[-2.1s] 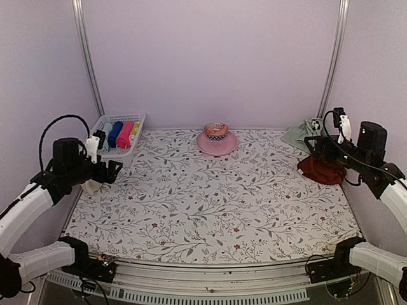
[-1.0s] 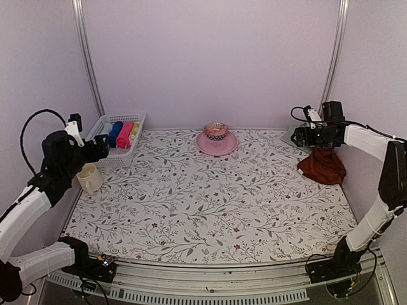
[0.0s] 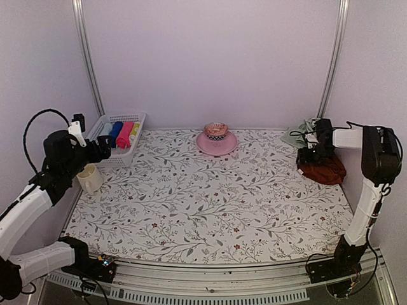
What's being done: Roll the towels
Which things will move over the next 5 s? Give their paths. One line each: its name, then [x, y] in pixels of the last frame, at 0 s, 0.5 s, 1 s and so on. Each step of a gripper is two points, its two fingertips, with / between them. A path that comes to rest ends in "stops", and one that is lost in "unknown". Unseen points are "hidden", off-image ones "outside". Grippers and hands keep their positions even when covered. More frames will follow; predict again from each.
dark red towel: [322, 168] [322, 168] [322, 168] [322, 168] [305, 163] [286, 168] [268, 176] [259, 181] [257, 183] stops
robot's left gripper: [90, 142]/[111, 138] [90, 142]/[111, 138] [90, 142]/[111, 138] [90, 142]/[111, 138] [97, 142]/[117, 139] [120, 135]/[141, 138] [190, 157]/[209, 175] [229, 152]/[239, 179] [248, 168]/[248, 193] [248, 187]/[247, 198] [243, 190]/[243, 190]
robot's right gripper: [296, 162]/[310, 161] [294, 166]/[304, 164] [297, 167]/[303, 165] [299, 168]/[299, 168] [277, 146]/[277, 146] [266, 109]/[266, 109] [261, 138]/[261, 137] [252, 169]/[251, 169] [255, 183]/[255, 182] [257, 187]/[257, 186] [257, 188]/[256, 185]

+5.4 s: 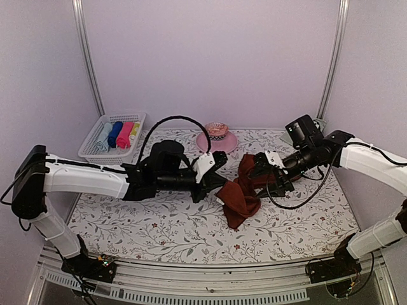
dark red towel: [253, 185] [245, 184] [244, 183] [243, 184] stops
robot's left gripper: [227, 183]/[227, 183] [211, 168]/[211, 168] [203, 159]/[203, 159] [195, 161]/[195, 161] [191, 166]/[191, 166] [188, 183]/[198, 192] [201, 194]/[214, 217] [206, 194]/[217, 212] [211, 195]/[219, 208] stops
robot's right gripper: [255, 197]/[249, 177] [245, 207]/[241, 183] [228, 206]/[228, 188] [229, 202]/[230, 194] [230, 194]/[230, 194] [236, 180]/[236, 180] [238, 173]/[238, 173] stops

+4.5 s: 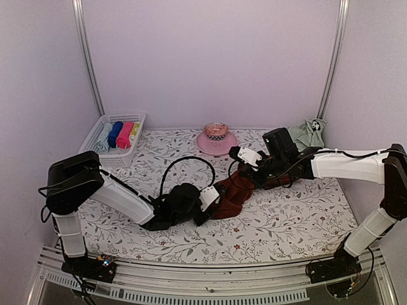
dark red towel: [242, 186] [242, 186] [242, 186] [242, 186] [242, 186] [242, 186] [241, 185] [231, 187] [216, 186] [213, 188] [212, 189]
robot's left gripper: [211, 198]/[218, 207] [211, 198]/[217, 207] [212, 199]/[216, 205] [211, 203]/[215, 208] [210, 201]/[216, 209] [212, 200]/[216, 204] [211, 191]/[211, 191] [171, 173]/[171, 173] [136, 174]/[136, 174] [136, 177]/[136, 177] [143, 177]/[143, 177]
robot's right gripper: [240, 173]/[240, 173] [240, 173]/[240, 173] [240, 173]/[241, 173] [240, 173]/[241, 173] [240, 174]/[240, 173] [240, 174]/[240, 174] [239, 177]/[241, 172] [238, 180]/[245, 160] [258, 166]/[267, 147] [241, 149]/[252, 139] [226, 167]/[236, 159]

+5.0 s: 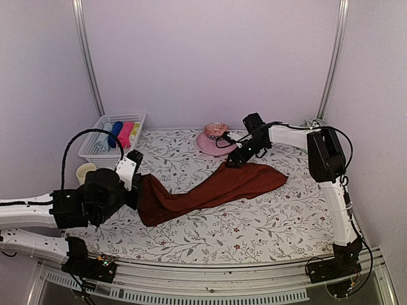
dark red towel: [212, 189] [212, 189] [206, 162] [215, 182] [219, 191] stops
robot's left gripper: [142, 177]/[142, 177] [144, 175]/[144, 175] [135, 139]/[135, 139] [141, 163]/[141, 163] [141, 171]/[141, 171] [143, 175]/[143, 175] [143, 176]/[143, 176] [144, 177]/[144, 177] [144, 177]/[144, 177] [145, 177]/[145, 177] [147, 180]/[147, 180]
robot's right gripper: [227, 165]/[236, 157] [229, 165]/[229, 164] [254, 119]/[255, 119] [268, 201]/[269, 191] [265, 190]/[265, 175] [262, 201]/[261, 183] [280, 208]/[280, 197] [284, 205]/[283, 190] [274, 200]/[267, 188] [271, 201]/[262, 192] [270, 206]/[262, 200]

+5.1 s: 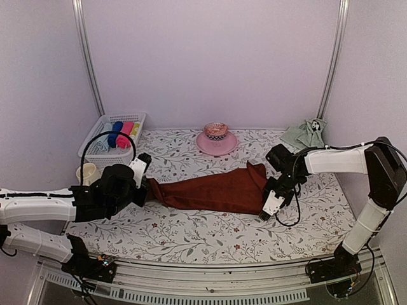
dark red towel: [220, 192] [220, 192] [218, 189] [212, 175] [228, 165] [232, 189] [230, 186] [232, 181] [233, 182] [233, 186] [233, 187]
robot's left gripper: [147, 180]/[147, 180] [147, 180]/[147, 180] [147, 178]/[147, 178] [135, 151]/[135, 151] [118, 137]/[118, 137] [146, 157]/[146, 157] [161, 158]/[161, 158] [158, 159]/[158, 159] [160, 155]/[160, 156] [168, 182]/[171, 185] [164, 185]/[169, 191]
robot's right gripper: [270, 207]/[262, 202] [267, 206]/[266, 206] [263, 189]/[263, 189] [297, 135]/[297, 135] [340, 113]/[341, 112] [306, 143]/[306, 143] [296, 141]/[296, 141] [306, 141]/[306, 141] [313, 140]/[313, 140] [311, 154]/[311, 154] [311, 153]/[311, 153]

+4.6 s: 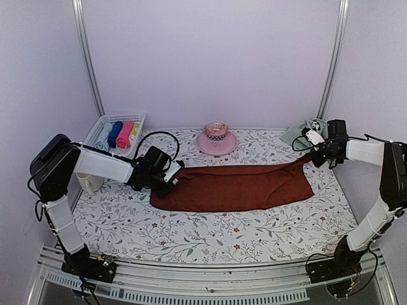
dark red towel: [233, 187] [233, 187] [233, 186] [233, 182] [231, 168] [230, 167] [240, 166] [234, 176] stops
robot's left gripper: [166, 183]/[171, 189] [165, 186]/[169, 190] [167, 187]/[167, 187] [148, 157]/[148, 157] [150, 142]/[150, 142] [148, 142]/[148, 142] [146, 136]/[146, 136] [131, 132]/[131, 132] [154, 150]/[154, 150] [158, 148]/[158, 148] [151, 151]/[151, 151]
robot's right gripper: [311, 154]/[311, 154] [311, 153]/[311, 153] [310, 153]/[311, 153] [310, 140]/[310, 140] [304, 131]/[305, 131] [304, 135]/[304, 135] [333, 117]/[333, 117] [335, 128]/[335, 128] [308, 147]/[308, 147] [305, 144]/[306, 144] [310, 147]/[310, 147]

